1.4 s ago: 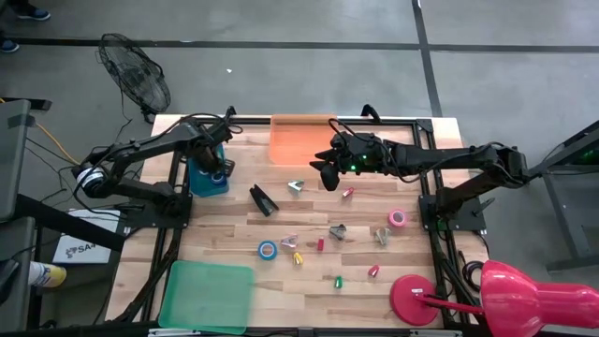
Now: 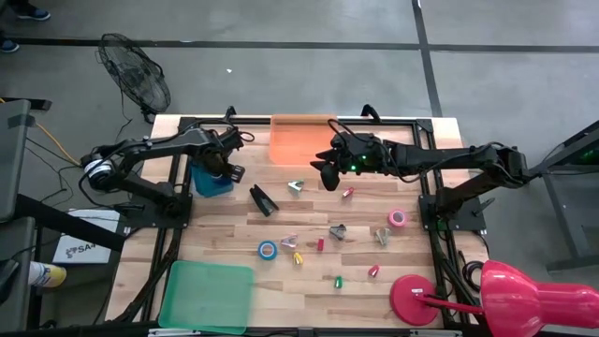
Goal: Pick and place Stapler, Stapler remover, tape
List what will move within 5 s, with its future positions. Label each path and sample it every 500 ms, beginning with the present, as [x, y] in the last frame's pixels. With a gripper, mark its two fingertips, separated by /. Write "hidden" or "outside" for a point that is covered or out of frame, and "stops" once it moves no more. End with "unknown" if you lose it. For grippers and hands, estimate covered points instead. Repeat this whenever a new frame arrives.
robot's left gripper: [221, 174]/[227, 176] [222, 171]/[229, 173] [231, 158]/[237, 161] [248, 143]/[251, 149] [248, 144]/[251, 150] [246, 149]/[249, 155] [246, 149]/[249, 155] [246, 149]/[249, 155] [246, 150]/[249, 155] [253, 151]/[254, 156] [267, 148]/[267, 155]
robot's right gripper: [310, 164]/[315, 157] [312, 164]/[317, 157] [339, 165]/[346, 159] [366, 185]/[374, 182] [377, 201]/[387, 199] [382, 209]/[393, 206] [387, 218]/[397, 216] [383, 222]/[391, 221] [375, 220]/[376, 219] [322, 190]/[323, 189] [302, 172]/[302, 170]

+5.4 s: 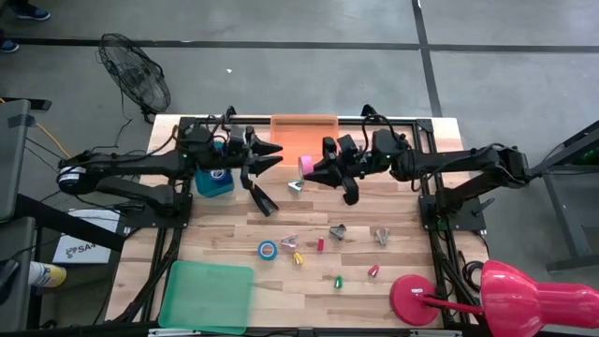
pink tape roll: [306, 166] [303, 163] [300, 161] [296, 160] [293, 160] [292, 161] [269, 157] [241, 151] [223, 150] [215, 157] [214, 159]
robot's left gripper: [283, 148]/[283, 156] [290, 147]/[291, 155] [291, 148]/[291, 157] [291, 149]/[291, 157] [291, 151]/[292, 157] [292, 156]/[292, 157] [283, 148]/[283, 149] [234, 146]/[234, 146] [211, 152]/[212, 152] [208, 155]/[208, 155] [205, 158]/[212, 159]
robot's right gripper: [305, 176]/[304, 174] [303, 174]/[303, 172] [297, 170]/[297, 169] [294, 169]/[293, 167] [290, 171]/[289, 169] [290, 171]/[289, 168] [297, 175]/[296, 167] [304, 169]/[305, 161] [305, 166]/[307, 159] [306, 169]/[308, 161] [307, 172]/[309, 164]

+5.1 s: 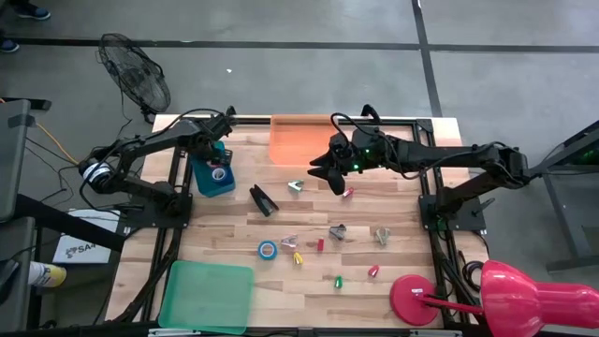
light blue tape roll: [268, 250] [268, 250] [268, 250] [268, 250] [268, 250] [267, 250] hidden hidden hidden hidden [202, 166]
robot's left gripper: [204, 158]/[212, 160] [220, 156]/[229, 158] [232, 189]/[240, 192] [250, 222]/[257, 228] [261, 242]/[268, 248] [257, 243]/[262, 248] [241, 231]/[241, 232] [215, 194]/[216, 194] [209, 168]/[210, 168] [198, 165]/[199, 165] [192, 162]/[193, 163]
robot's right gripper: [308, 172]/[310, 165] [310, 175]/[312, 168] [312, 177]/[314, 170] [313, 179]/[315, 172] [318, 186]/[319, 178] stops

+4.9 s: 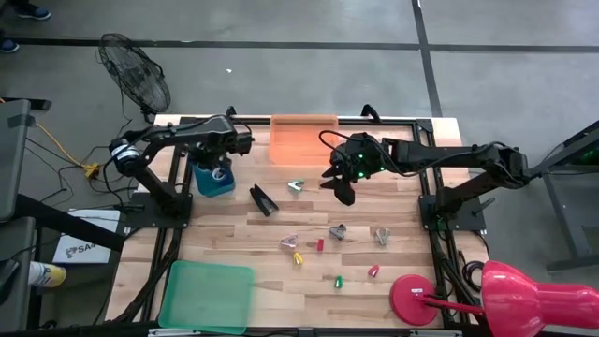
robot's left gripper: [194, 163]/[195, 164] [191, 161]/[194, 162] [189, 162]/[197, 164] [212, 151]/[220, 153] [240, 148]/[247, 153] [253, 167]/[256, 175] stops
robot's right gripper: [321, 186]/[322, 177] [321, 186]/[322, 177] [321, 187]/[322, 178] [323, 186]/[324, 177] [329, 189]/[331, 180] [333, 190]/[334, 181] [351, 192]/[351, 178] [358, 195]/[356, 182] [355, 196]/[353, 183] [351, 196]/[347, 184] [349, 200]/[345, 188]

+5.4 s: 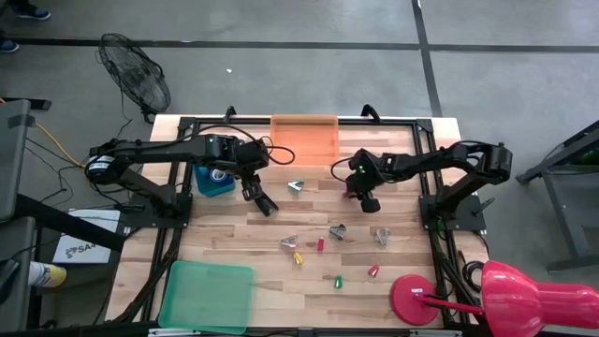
small red stapler: [348, 193] hidden hidden hidden hidden hidden hidden [326, 152] stops
robot's right gripper: [348, 199]/[346, 193] [339, 193]/[339, 190] [325, 168]/[326, 165] [316, 148]/[318, 145] [321, 148]/[323, 145] [322, 153]/[328, 148] [324, 146]/[331, 140] [333, 169]/[338, 161] [342, 214]/[351, 208] [359, 250]/[370, 248] [369, 264]/[381, 265]

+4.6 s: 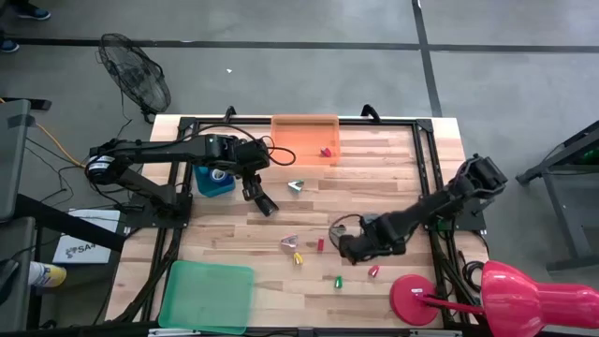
robot's right gripper: [360, 252]/[372, 252] [370, 263]/[382, 264] [369, 265]/[380, 266] [370, 269]/[381, 270] [367, 272]/[377, 273] [371, 271]/[375, 271] [356, 260]/[359, 259] [330, 216]/[332, 215] [325, 166]/[326, 164] [322, 144]/[324, 142] [325, 140]/[327, 138]

